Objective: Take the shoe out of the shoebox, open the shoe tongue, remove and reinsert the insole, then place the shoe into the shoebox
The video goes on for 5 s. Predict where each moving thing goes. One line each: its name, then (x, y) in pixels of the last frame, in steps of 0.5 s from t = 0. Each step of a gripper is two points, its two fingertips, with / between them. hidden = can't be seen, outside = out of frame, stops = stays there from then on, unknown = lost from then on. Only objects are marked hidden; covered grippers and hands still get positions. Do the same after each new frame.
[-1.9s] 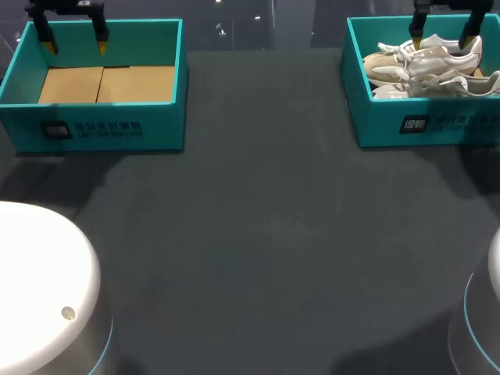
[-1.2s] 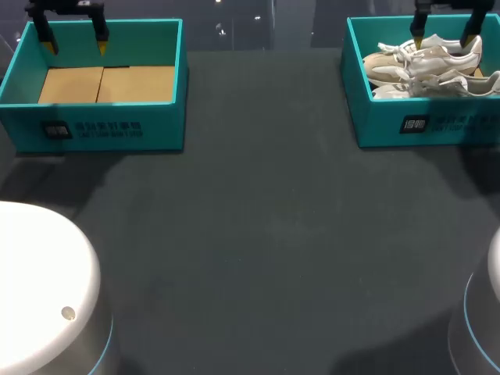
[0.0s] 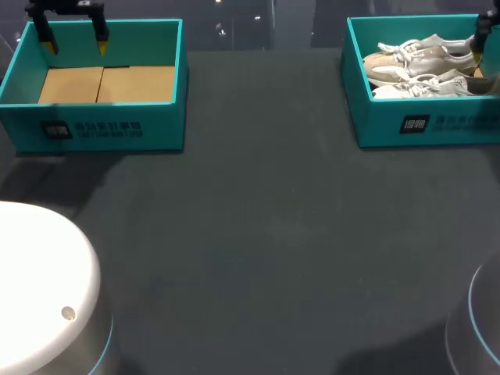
white sneaker: (439, 97) (439, 97) (439, 97) (440, 97) (441, 96) (441, 96) (441, 90) (442, 76) (445, 55) (453, 24) (440, 29)
robot's right gripper: (476, 63)/outside (481, 73)/outside (482, 82)/outside (482, 88)/outside (481, 93)/outside (480, 100)/outside (493, 99)/(498, 99) (496, 88)/(498, 87) outside outside outside

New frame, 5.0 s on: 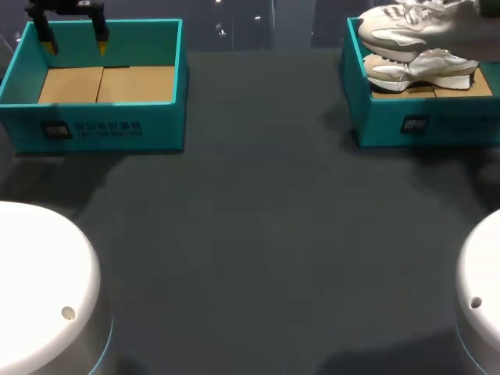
white sneaker: (440, 29) (410, 62) (382, 114) (351, 165) (330, 196) (309, 219) (295, 233) (288, 236) stops
robot's right gripper: outside (498, 50)/outside (466, 108)/(471, 107) (432, 161)/(437, 160) (409, 195)/(414, 195) (384, 216)/(389, 216) (367, 230)/(372, 230) (358, 235)/(363, 235) (341, 228)/(374, 225) (342, 194)/(390, 189) (381, 180)/(425, 169)

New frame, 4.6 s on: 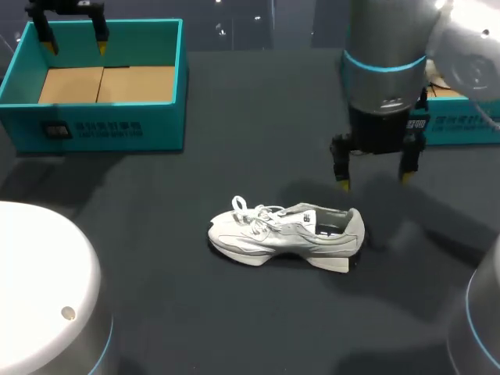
robot's right gripper: (347, 189)/(395, 183) (390, 179)/(431, 167) (428, 175)/(447, 166) (447, 173)/(446, 166) (448, 195)/(449, 176) (438, 213)/(441, 187) (432, 230)/(435, 197) (426, 239)/(431, 206) (424, 254)/(430, 220) (428, 262)/(429, 226) (419, 264)/(421, 229)

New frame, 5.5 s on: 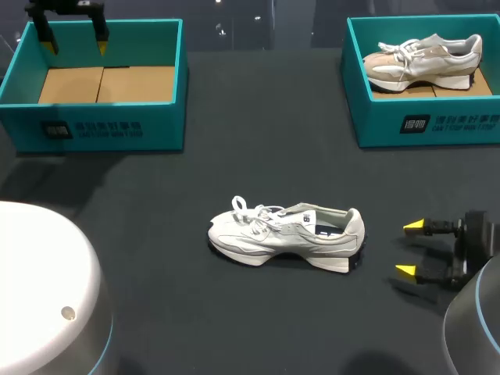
robot's left gripper: (60, 53)/(101, 53) (60, 53)/(101, 53) (60, 53)/(101, 53) (60, 53)/(101, 53) (60, 53)/(101, 53) (60, 53)/(101, 53) (60, 53)/(101, 53) (60, 53)/(101, 53) (60, 53)/(101, 53) (61, 54)/(102, 53) (111, 66)/(156, 61)
robot's right gripper: (396, 271)/(403, 236) (372, 272)/(383, 237) (353, 268)/(366, 234) (343, 266)/(354, 233) (335, 263)/(345, 231) (330, 263)/(339, 230) (328, 261)/(335, 231) (327, 258)/(329, 227) stops

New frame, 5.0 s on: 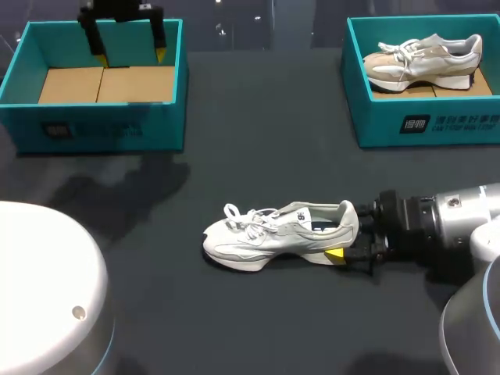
robot's left gripper: (111, 66)/(156, 61) (164, 104)/(211, 98) (210, 135)/(258, 132) (214, 138)/(262, 135) (256, 183)/(304, 181) (277, 201)/(322, 202) (278, 212)/(320, 216) (272, 217)/(311, 224) (276, 219)/(298, 225) (285, 212)/(291, 214) (269, 210)/(271, 210)

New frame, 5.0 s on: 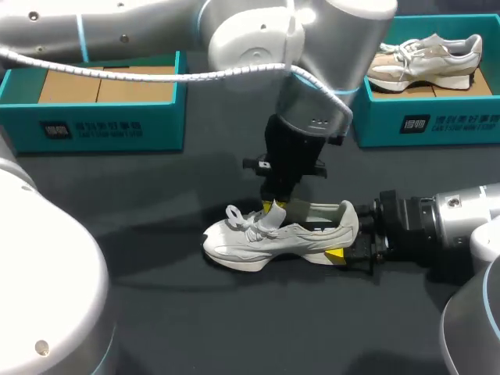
robot's left gripper: (269, 210)/(271, 210) (235, 222)/(237, 222) (215, 233)/(224, 232) (198, 237)/(226, 234) (226, 199)/(257, 196) (269, 172)/(293, 176) (293, 173)/(294, 174) (298, 183)/(299, 184) (301, 193)/(301, 194) (308, 206)/(308, 206) (312, 222)/(312, 222)

